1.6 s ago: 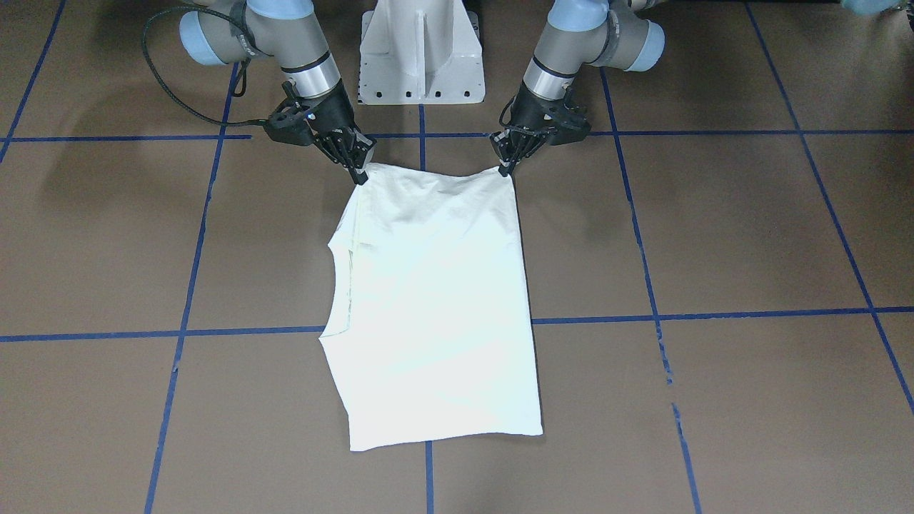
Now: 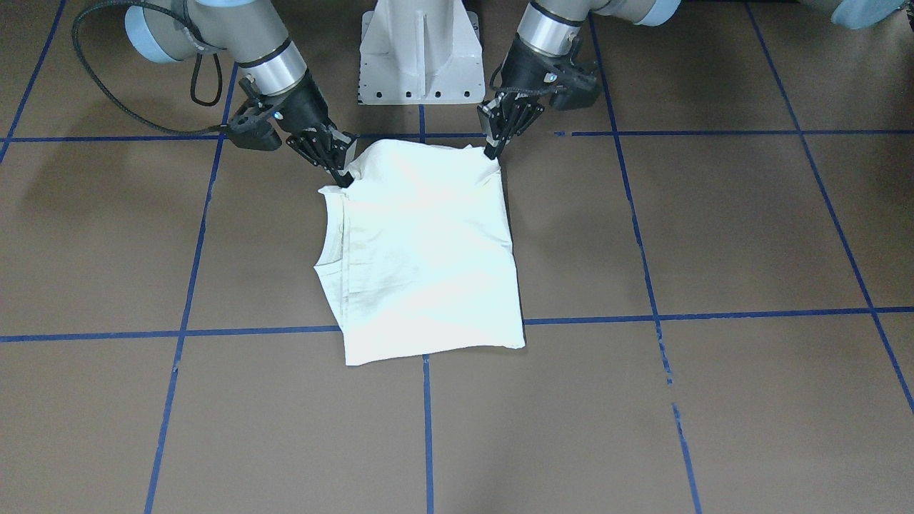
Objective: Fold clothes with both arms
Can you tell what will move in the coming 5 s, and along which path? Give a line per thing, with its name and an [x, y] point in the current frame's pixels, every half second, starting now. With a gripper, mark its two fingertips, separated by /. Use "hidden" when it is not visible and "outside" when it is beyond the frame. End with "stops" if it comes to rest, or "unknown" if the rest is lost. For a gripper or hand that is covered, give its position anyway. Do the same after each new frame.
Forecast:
white T-shirt: [423, 253] [425, 273] [426, 284] [427, 288] [426, 292] [425, 295] [424, 297] [424, 297] [423, 299] [420, 305] [416, 311]
robot's left gripper: [491, 159]/[490, 160] [504, 213]/[504, 213] [515, 262]/[514, 262] [516, 293]/[516, 293] [520, 318]/[519, 318] [556, 357]/[532, 364] [558, 329]/[513, 335] [563, 320]/[519, 325] stops
robot's right gripper: [348, 187]/[347, 187] [343, 231]/[342, 231] [347, 274]/[345, 273] [347, 298]/[346, 297] [342, 314]/[340, 313] [330, 355]/[300, 348] [365, 312]/[325, 307] [395, 282]/[394, 282] [405, 314]/[405, 314] [376, 373]/[376, 373] [305, 423]/[305, 423]

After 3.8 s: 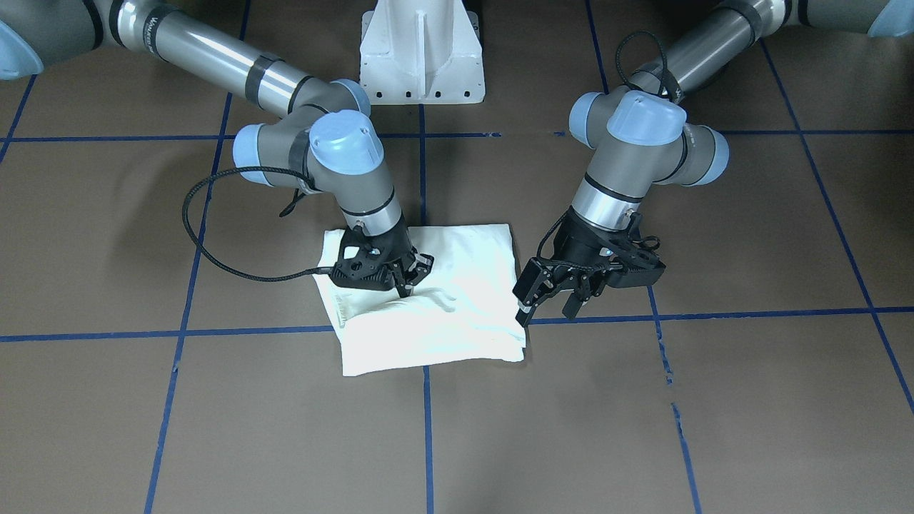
robot's left gripper: [565, 320]/[522, 325] [567, 321]/[523, 327] [565, 320]/[522, 326] [606, 321]/[558, 320] [801, 307]/[747, 293] outside outside outside outside outside outside
robot's right gripper: [406, 303]/[406, 303] [392, 353]/[392, 353] [330, 412]/[330, 412] [189, 428]/[189, 428] outside outside outside outside outside outside outside

